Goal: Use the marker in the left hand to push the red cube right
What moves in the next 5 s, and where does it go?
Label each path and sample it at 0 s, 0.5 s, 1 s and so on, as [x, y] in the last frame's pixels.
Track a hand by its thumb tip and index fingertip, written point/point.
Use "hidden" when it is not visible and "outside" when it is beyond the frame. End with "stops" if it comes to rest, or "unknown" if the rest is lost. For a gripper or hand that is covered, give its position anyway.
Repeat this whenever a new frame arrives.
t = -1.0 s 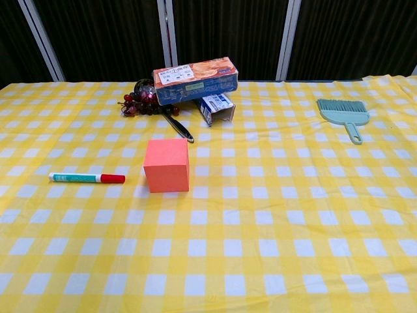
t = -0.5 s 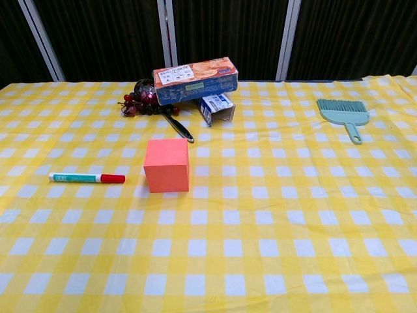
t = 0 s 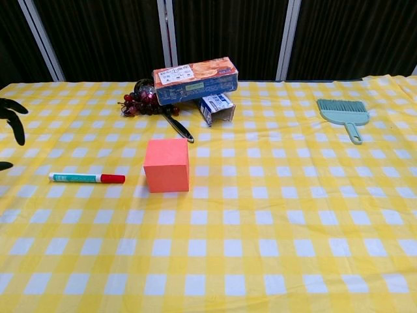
green and white marker with red cap: [87, 178] [87, 178] [89, 176] [94, 172] [110, 173] [140, 171] [169, 172] [195, 171] [221, 175] [225, 178] [228, 174]
red cube: [167, 165] [167, 165] [167, 165] [167, 165] [168, 165] [196, 167] [228, 169] [257, 170] [282, 172] [287, 174] [292, 174]
left robot hand: [12, 165]/[22, 144] [61, 175]/[67, 160] [79, 181]/[83, 168] [89, 179]/[90, 167] [107, 179]/[107, 168] [136, 178]/[136, 167] [164, 179]/[165, 168] [190, 179]/[190, 168] [212, 183]/[214, 170] [218, 186]/[220, 173] [221, 182]/[223, 169]

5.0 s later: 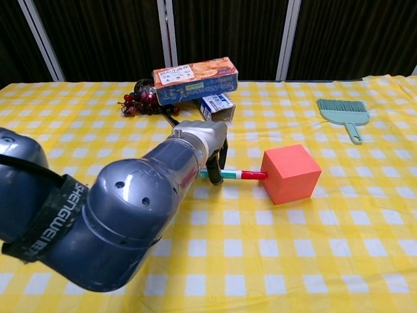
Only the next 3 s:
green and white marker with red cap: [227, 174] [248, 172] [267, 171] [267, 176] [251, 178] stops
red cube: [291, 173] [311, 175] [330, 176] [333, 179] stops
left robot hand: [220, 182]/[222, 169] [239, 180]/[240, 168] [257, 180]/[258, 167] [257, 183]/[258, 171] [234, 182]/[236, 168] [195, 156]/[199, 136] [81, 152]/[97, 92]

